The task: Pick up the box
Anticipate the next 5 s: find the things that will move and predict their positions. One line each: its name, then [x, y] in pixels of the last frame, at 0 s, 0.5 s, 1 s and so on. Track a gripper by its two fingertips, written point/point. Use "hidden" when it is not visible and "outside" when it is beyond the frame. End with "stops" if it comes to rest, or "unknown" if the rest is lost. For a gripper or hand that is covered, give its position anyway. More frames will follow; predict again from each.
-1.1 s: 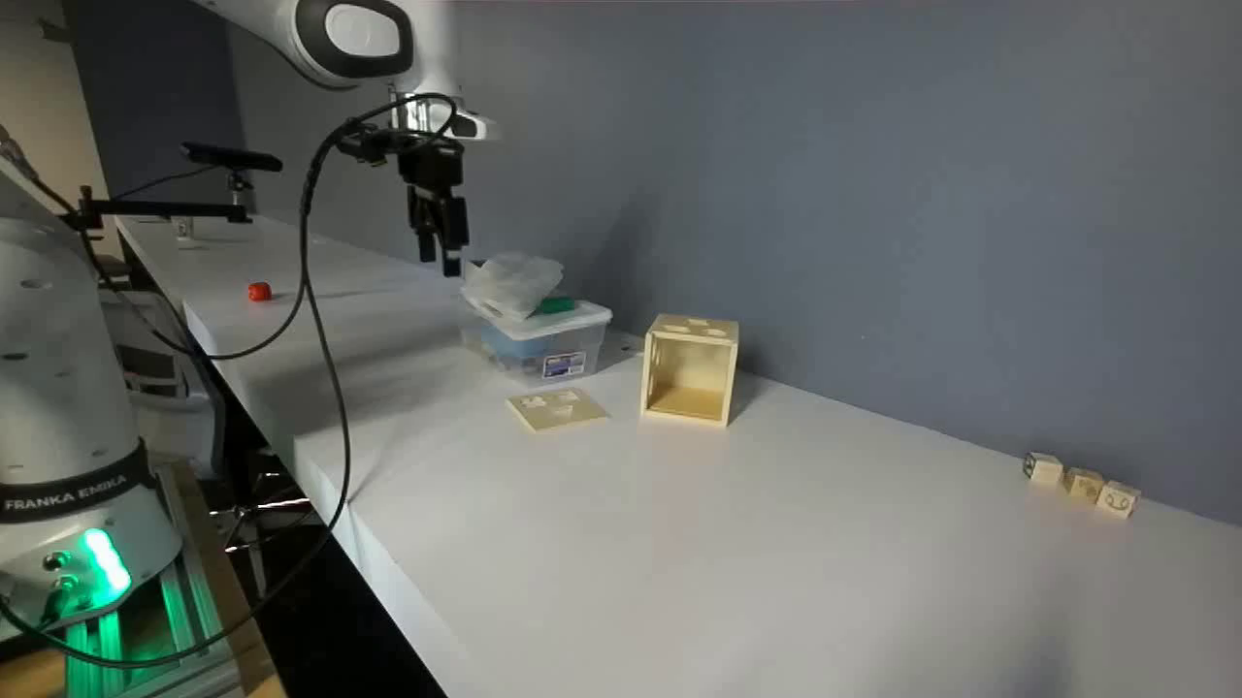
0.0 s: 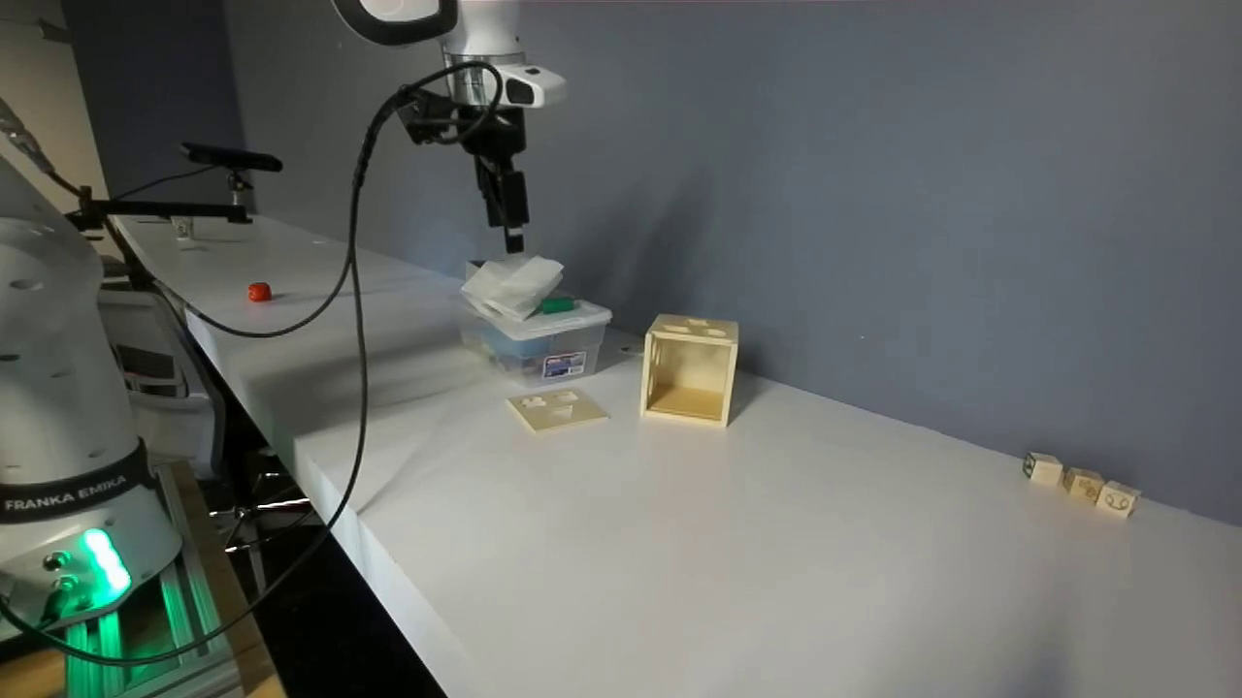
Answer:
gripper: [516, 251]/[499, 228] [571, 259]/[558, 229] [579, 261]/[568, 230] [628, 262]/[624, 220] [676, 298]/[674, 255] [688, 331]/[694, 286] [690, 347]/[698, 302] [690, 355]/[699, 310] [696, 351]/[706, 306] [699, 357]/[708, 309] [706, 338]/[707, 295]

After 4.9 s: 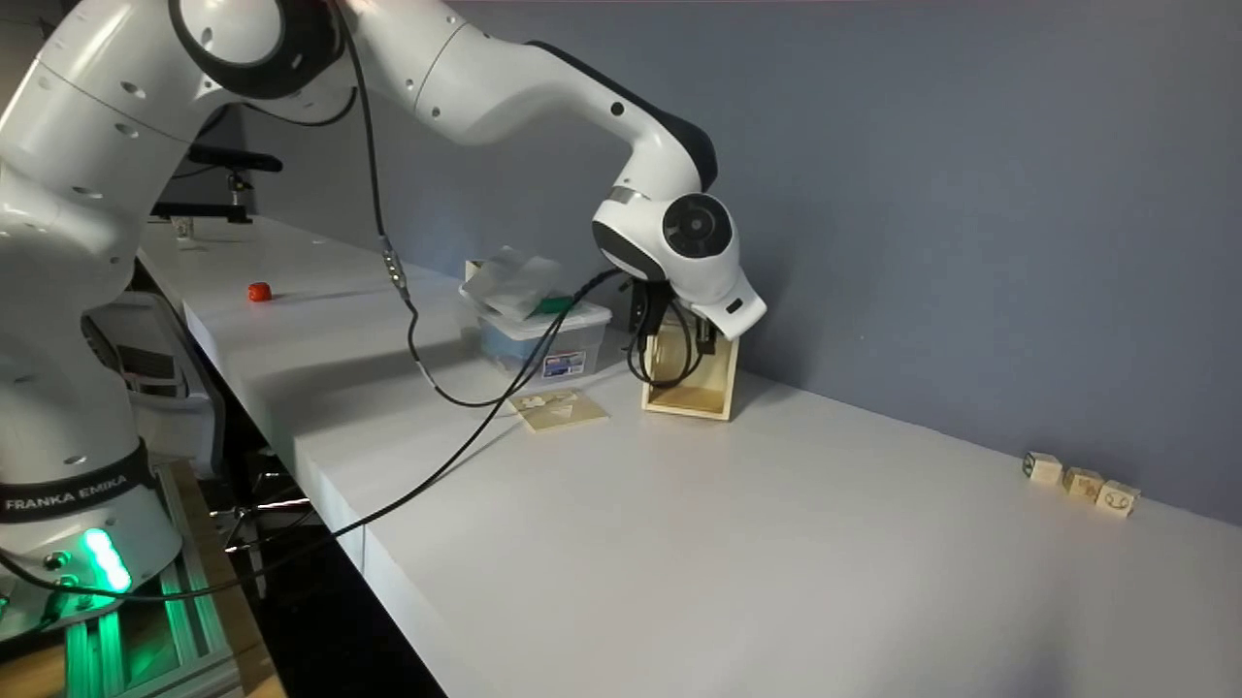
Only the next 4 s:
wooden shape-sorter box: [691, 364] [690, 348] [699, 326] [701, 338] [702, 351] [655, 364] [646, 384] [653, 398] [658, 404]
gripper: [705, 344]/[708, 296] [701, 323]/[700, 299] [697, 294]/[697, 287] [699, 293]/[696, 288] [682, 316]/[678, 313] [623, 329]/[619, 326] [632, 343]/[628, 340] [648, 361]/[641, 354] [661, 350]/[644, 331]

